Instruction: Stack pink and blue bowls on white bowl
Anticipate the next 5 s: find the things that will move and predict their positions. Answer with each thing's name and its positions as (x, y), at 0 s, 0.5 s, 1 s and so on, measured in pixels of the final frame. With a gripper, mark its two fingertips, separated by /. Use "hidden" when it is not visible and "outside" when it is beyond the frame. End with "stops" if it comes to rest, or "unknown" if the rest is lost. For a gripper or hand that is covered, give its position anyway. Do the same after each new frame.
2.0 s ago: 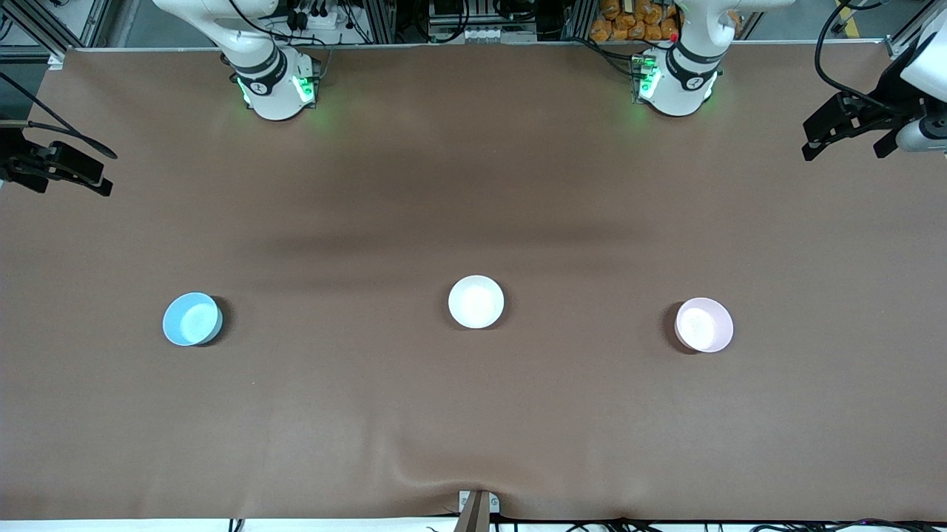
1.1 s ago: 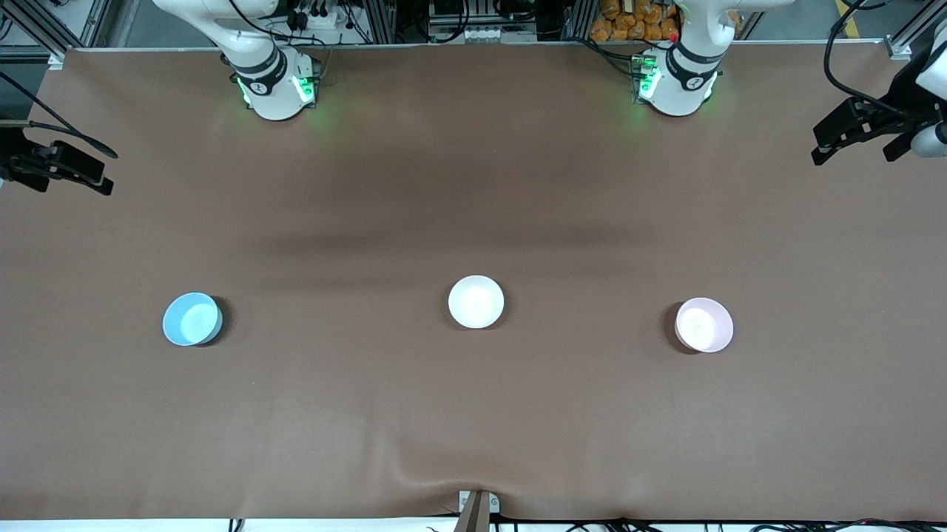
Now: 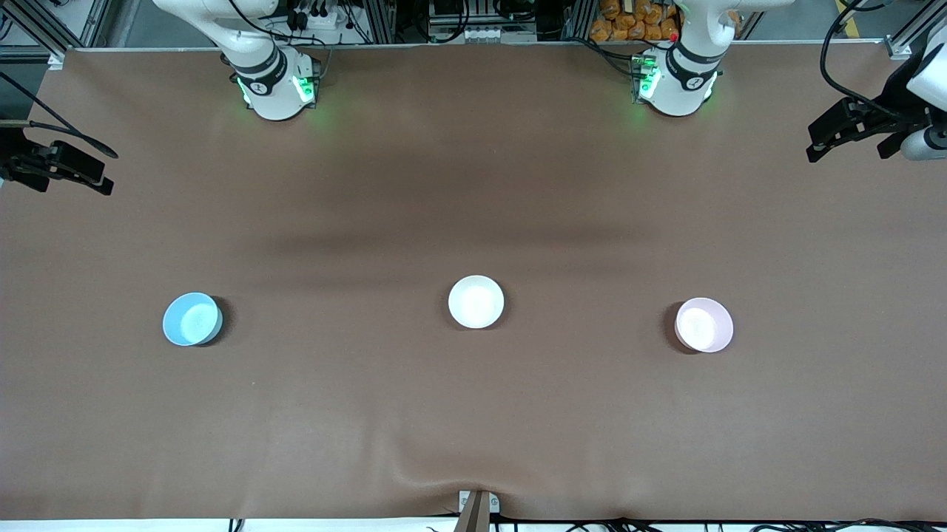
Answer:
robot's left gripper: (812, 158)/(876, 153) (814, 158)/(878, 153) (814, 159)/(877, 154) (796, 184)/(854, 179) (783, 207)/(838, 201) (767, 238)/(816, 232) (744, 272)/(790, 267) (729, 302)/(772, 296) (726, 320)/(765, 314) (723, 327)/(760, 320) (723, 324)/(741, 321)
robot's right gripper: (50, 187)/(110, 190) (50, 187)/(110, 190) (50, 187)/(110, 190) (50, 187)/(110, 190) (51, 187)/(110, 190) (51, 187)/(110, 190) (53, 189)/(112, 192) (52, 189)/(110, 193) (51, 190)/(110, 194) (56, 196)/(113, 199) (65, 209)/(121, 213)

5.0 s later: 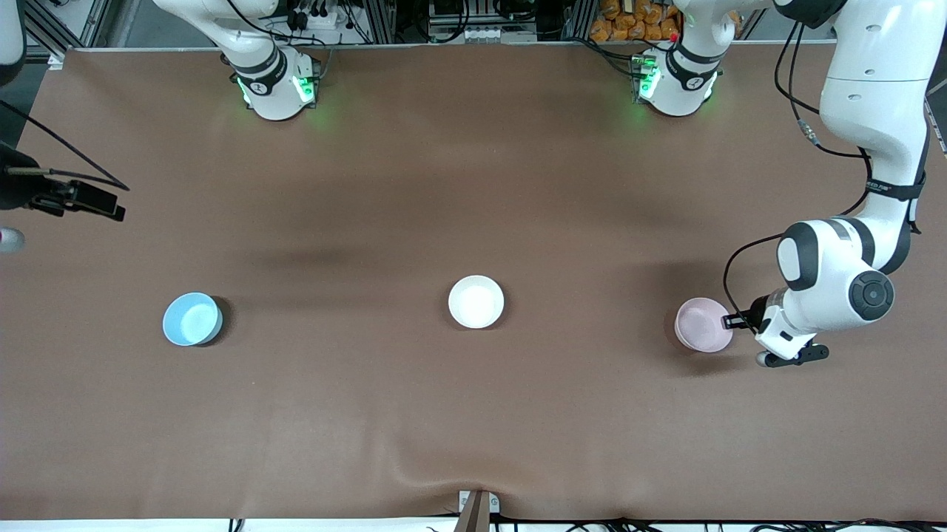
pink bowl: (704, 325) (694, 325) (633, 311) (592, 301) (553, 292) (532, 282) (555, 270) (572, 250) (562, 253) (516, 267) (480, 283)
robot's left gripper: (724, 324)/(739, 321) (716, 322)/(717, 322) (657, 311)/(659, 311) (587, 291)/(588, 291) (553, 280)/(554, 280) (553, 280)/(554, 279) (582, 264)/(583, 264) (604, 242)/(605, 242) (593, 247)/(595, 246) (542, 266)/(543, 266) (499, 276)/(500, 276)
robot's right gripper: (66, 211)/(121, 215) (70, 237)/(120, 244) (79, 248)/(124, 258) (93, 283)/(133, 294) (125, 300)/(162, 311) (138, 307)/(174, 317) (147, 306)/(181, 315) (156, 305)/(180, 312) (167, 309)/(176, 311) (170, 311)/(172, 311) (157, 311)/(158, 311)

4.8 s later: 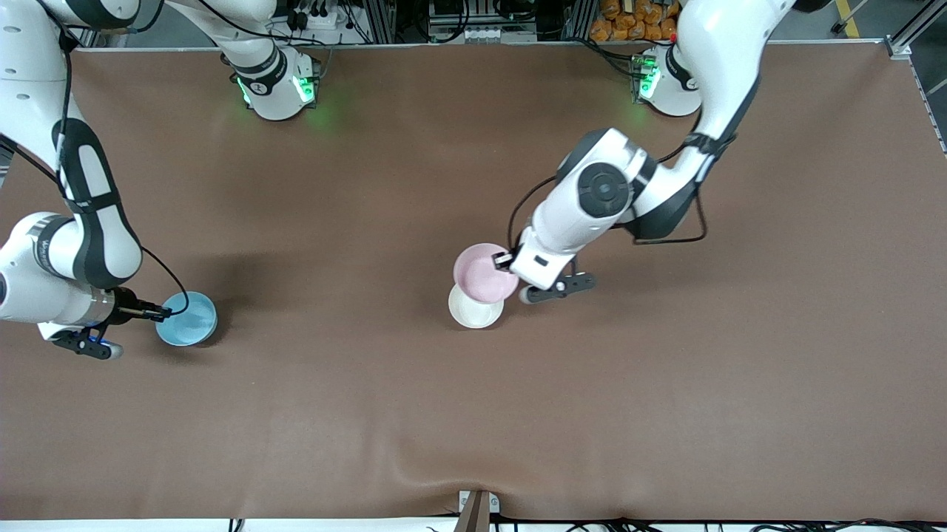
pink bowl: (485, 273) (474, 292) (474, 296) stops
blue bowl: (186, 319) (182, 316) (194, 317) (207, 317) (230, 319) (260, 322) (358, 305) (417, 294) (459, 291) (474, 288) (478, 287)
robot's left gripper: (510, 268)/(511, 267) (497, 285)/(498, 284) (500, 293)/(501, 293) (498, 291)/(499, 291) (486, 305)/(511, 299) (573, 283)/(623, 272) (694, 239)/(753, 228) (771, 217)/(833, 213) (800, 206)/(862, 200) (831, 208)/(892, 199) (849, 207)/(910, 197)
robot's right gripper: (165, 312)/(165, 312) (159, 309)/(161, 309) (168, 308)/(169, 308) (185, 309)/(186, 309) (211, 308)/(212, 309) (242, 312)/(243, 312) (343, 293)/(344, 293) (394, 283)/(395, 283) (438, 278)/(439, 279) (453, 277)/(454, 277) (456, 275)/(457, 275)

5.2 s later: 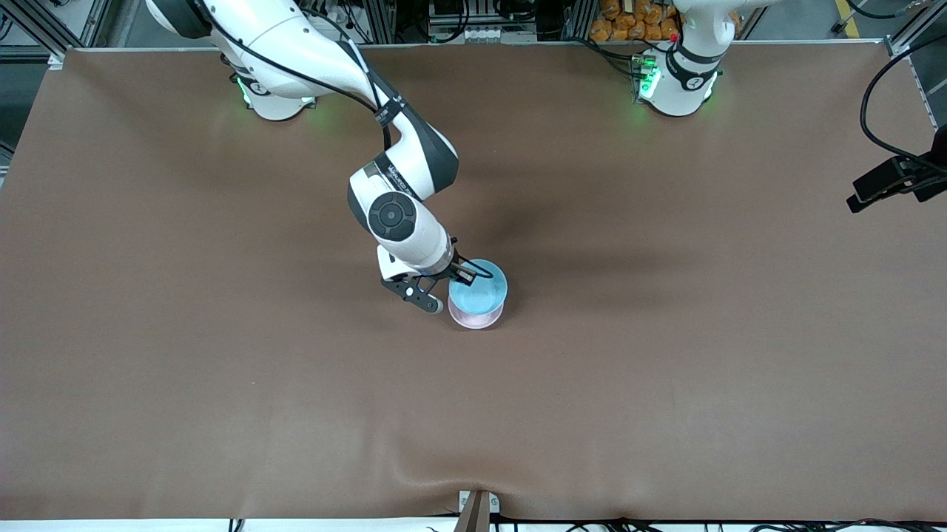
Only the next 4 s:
robot's right gripper: (456, 276)/(457, 276) (456, 284)/(457, 284) (447, 286)/(458, 292) (393, 293)/(432, 309) (297, 286)/(341, 300) (205, 264)/(252, 274) (115, 229)/(167, 231) (60, 180)/(119, 179) (64, 177)/(123, 176)

